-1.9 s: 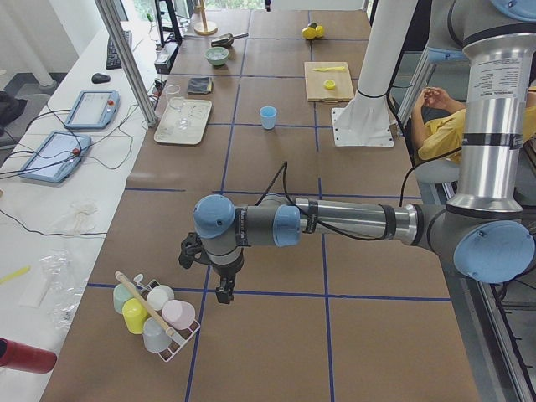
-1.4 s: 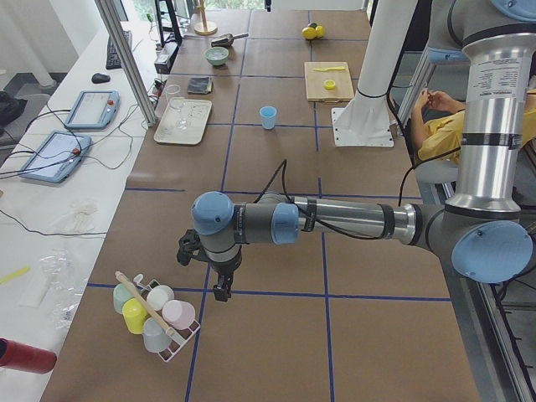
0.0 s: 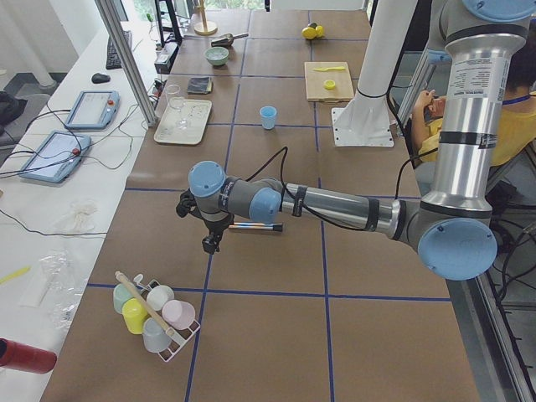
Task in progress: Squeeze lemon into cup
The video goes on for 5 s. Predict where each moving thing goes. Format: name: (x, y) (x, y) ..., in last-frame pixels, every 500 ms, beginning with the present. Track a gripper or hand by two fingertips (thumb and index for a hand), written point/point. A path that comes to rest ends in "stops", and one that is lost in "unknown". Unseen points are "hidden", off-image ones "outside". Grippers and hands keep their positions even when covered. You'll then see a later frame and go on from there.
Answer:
robot's left gripper: (217, 249)/(230, 225) (219, 241)/(232, 218) (218, 239)/(232, 216) (217, 237)/(231, 215) (217, 236)/(231, 214) (217, 235)/(231, 212) (218, 234)/(232, 211) (218, 234)/(233, 211) stops
robot's right gripper: (268, 13)/(269, 7) (269, 19)/(269, 13) (281, 44)/(281, 37) (309, 70)/(308, 62) (329, 81)/(328, 73) (333, 85)/(332, 76) (331, 87)/(331, 79) (329, 89)/(328, 80) stops

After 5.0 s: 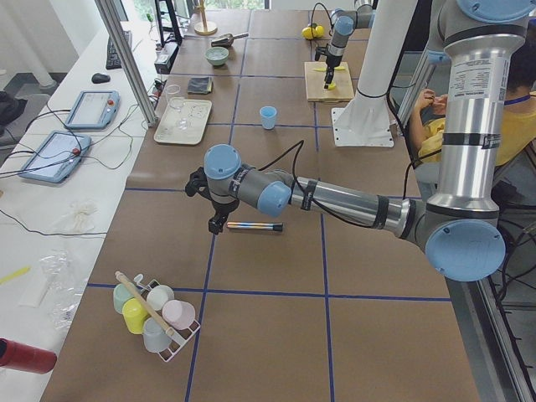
yellow lemon slice: (330, 84) (330, 83) (330, 81) (329, 80) (324, 79) (313, 77) (295, 86) (278, 95) (264, 102) hidden hidden
hand on the left: (432, 99)/(434, 92) (433, 98)/(432, 90) (433, 98)/(431, 88) (431, 99)/(430, 90) (428, 101)/(429, 95) (425, 106)/(425, 100) (427, 104)/(428, 98) stops
hand on the right: (438, 98)/(432, 103) (438, 98)/(431, 103) (438, 97)/(431, 102) (437, 96)/(430, 100) (433, 97)/(427, 100) (428, 100)/(421, 103) (429, 99)/(423, 104) (431, 99)/(424, 104) (432, 99)/(425, 104) (431, 97)/(424, 102) (430, 96)/(423, 100)
robot's right gripper: (325, 90)/(325, 83) (325, 88)/(325, 82) (325, 86)/(325, 81) (324, 83)/(324, 80) (321, 79)/(321, 76) (308, 78)/(309, 76) (284, 83)/(285, 80) (263, 92)/(266, 89) (257, 105)/(259, 102) (260, 109)/(263, 106) (262, 111)/(266, 106)

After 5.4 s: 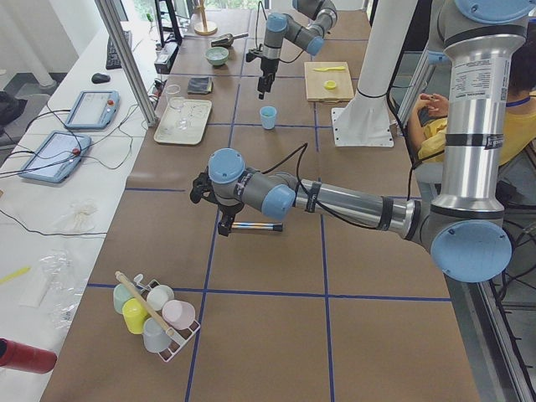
steel muddler with black tip: (255, 226) (255, 226) (255, 226) (254, 225) (254, 222) (254, 220) (250, 190) (246, 150) (249, 110) (252, 75) (256, 80)
robot's left gripper: (228, 231)/(238, 206) (223, 231)/(232, 209) (226, 230)/(234, 210) (237, 233)/(243, 214) (239, 236)/(245, 219) (242, 229)/(244, 223) (239, 197)/(242, 191) (232, 145)/(237, 140) (236, 95)/(241, 92) (242, 66)/(247, 63) (251, 74)/(255, 72)
robot's right gripper: (261, 100)/(267, 94) (259, 72)/(263, 66) (259, 58)/(261, 51) (260, 56)/(262, 49) (260, 56)/(263, 50) (260, 56)/(263, 49) (260, 55)/(263, 48) (263, 53)/(265, 46) (266, 48)/(269, 41) (266, 42)/(269, 35) (268, 41)/(271, 34)

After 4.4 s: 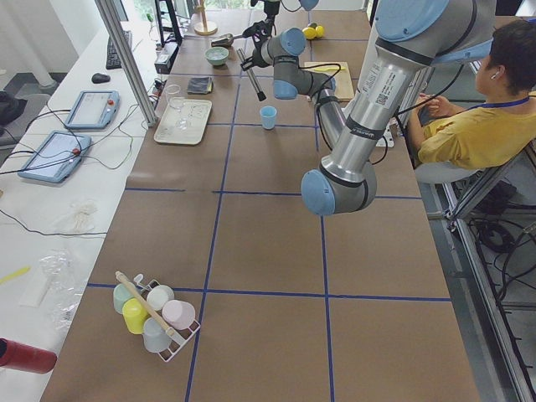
steel muddler with black tip: (251, 75) (255, 80) (259, 85) (263, 91) (267, 98) (266, 93) (265, 87) (260, 81) (247, 79) (249, 115) (253, 153)
hand on the left: (423, 101)/(425, 95) (423, 101)/(426, 95) (424, 100)/(427, 94) (424, 100)/(427, 94) (423, 100)/(426, 94) (424, 98)/(428, 92) (426, 97)/(430, 89) (428, 96)/(433, 89) (430, 99)/(436, 93) outside outside
hand on the right: (430, 96)/(423, 100) (430, 96)/(424, 100) (431, 95)/(424, 99) (431, 95)/(424, 99) (430, 95)/(423, 100) (430, 95)/(424, 100) (432, 95)/(424, 100) (434, 95)/(427, 101) (440, 95)/(433, 101) (443, 95)/(437, 101) (446, 95)/(440, 101)
robot's left gripper: (241, 67)/(247, 64) (250, 74)/(255, 71) (253, 77)/(257, 74) (257, 84)/(261, 81) (260, 90)/(264, 88) (260, 92)/(264, 89) (261, 87)/(265, 85) (252, 67)/(257, 65) (239, 70)/(243, 68) (229, 112)/(234, 109) (231, 157)/(234, 153)

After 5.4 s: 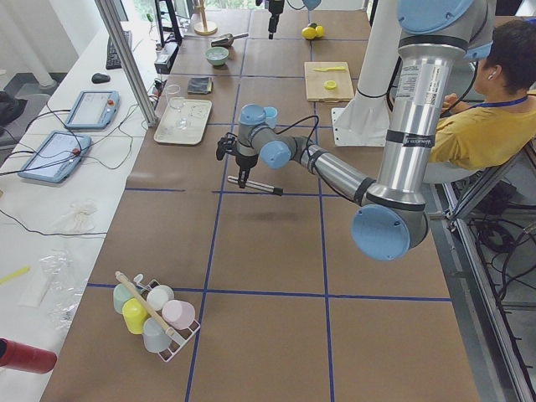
steel muddler with black tip: (255, 185) (257, 198) (259, 211) (261, 216) (263, 219) (264, 220) (264, 221) (264, 221) (264, 221) (264, 221) hidden
hand on the right: (449, 95)/(443, 100) (450, 96)/(445, 101) (452, 96)/(446, 101) (452, 97)/(446, 102) (451, 98)/(445, 103) (451, 98)/(445, 103) (451, 98)/(445, 103) (447, 99)/(441, 105) (443, 101)/(437, 107) (440, 101)/(434, 107) (439, 99)/(433, 105)
robot's left gripper: (242, 187)/(243, 182) (246, 211)/(247, 205) (247, 218)/(248, 212) (251, 223)/(252, 217) (251, 225)/(252, 219) (252, 225)/(252, 220) (251, 227)/(253, 217) (246, 220)/(249, 202) (224, 211)/(232, 190) (203, 251)/(217, 227) (215, 283)/(227, 255)
robot's right gripper: (270, 41)/(274, 34) (273, 42)/(276, 36) (273, 42)/(277, 36) (273, 42)/(277, 36) (273, 42)/(277, 36) (273, 41)/(277, 35) (273, 41)/(277, 35) (273, 41)/(277, 35) (271, 32)/(273, 26) (270, 20)/(270, 14) (274, 10)/(272, 4)

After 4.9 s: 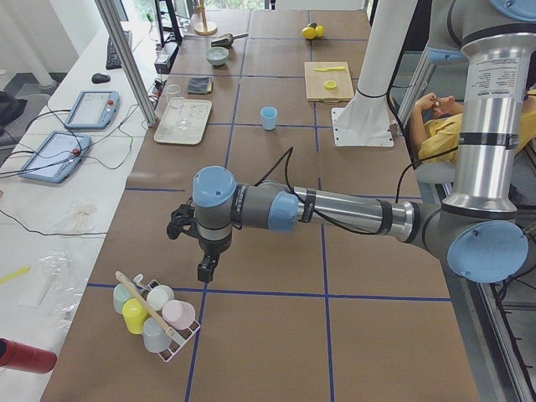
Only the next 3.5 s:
robot's left gripper: (209, 278)/(222, 250) (225, 285)/(235, 256) (230, 281)/(238, 251) (230, 280)/(237, 250) (228, 277)/(236, 248) (236, 279)/(243, 250) (240, 284)/(248, 255) (246, 282)/(253, 253)

